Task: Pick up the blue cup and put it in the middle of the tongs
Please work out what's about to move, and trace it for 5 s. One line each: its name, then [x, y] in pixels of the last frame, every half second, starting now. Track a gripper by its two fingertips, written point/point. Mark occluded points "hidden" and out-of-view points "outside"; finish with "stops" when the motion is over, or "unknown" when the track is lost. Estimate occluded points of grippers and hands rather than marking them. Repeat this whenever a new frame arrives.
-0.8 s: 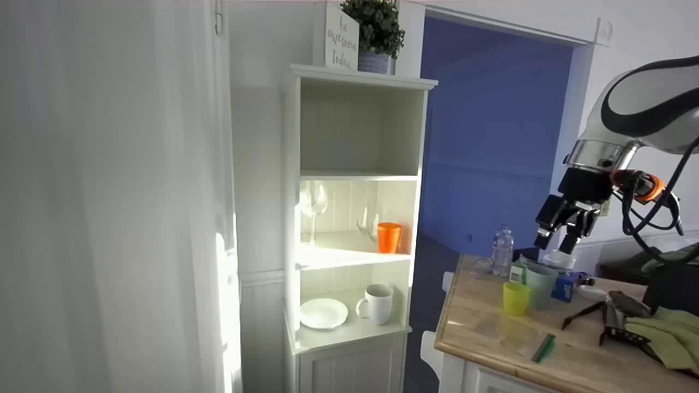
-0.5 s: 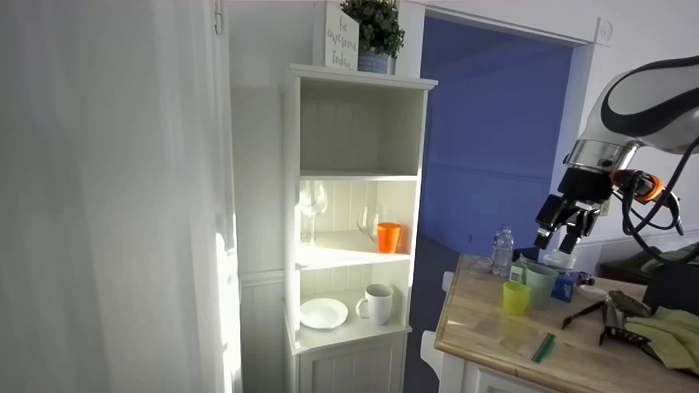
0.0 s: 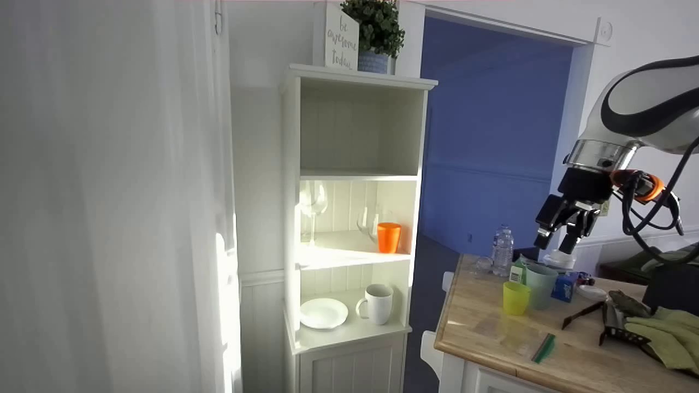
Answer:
gripper: [564, 252]/[541, 248] [562, 250]/[537, 245] [555, 231]/[524, 224] [575, 237]/[541, 230] [578, 252]/[544, 246] [597, 265]/[561, 260] [593, 270]/[559, 264] [589, 277]/[554, 271] [574, 283]/[544, 275] [564, 281]/[551, 277] [557, 281]/[555, 280]

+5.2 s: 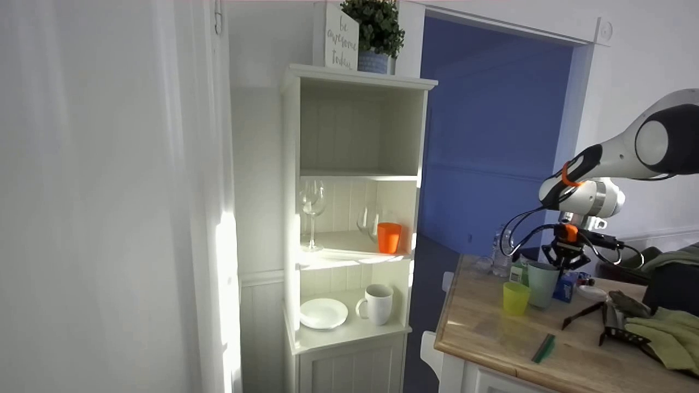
light blue cup: [543, 284] [561, 290] [579, 297] [593, 302] [590, 301] stops
gripper: [559, 278]/[557, 278] [587, 270]/[586, 269] [614, 281]/[613, 281] [604, 291]/[603, 291] [598, 292]/[596, 292] [598, 289]/[597, 289] [605, 289]/[603, 289] [607, 290]/[606, 289] [606, 290]/[604, 289] [606, 288]/[601, 287] [614, 287]/[592, 284]

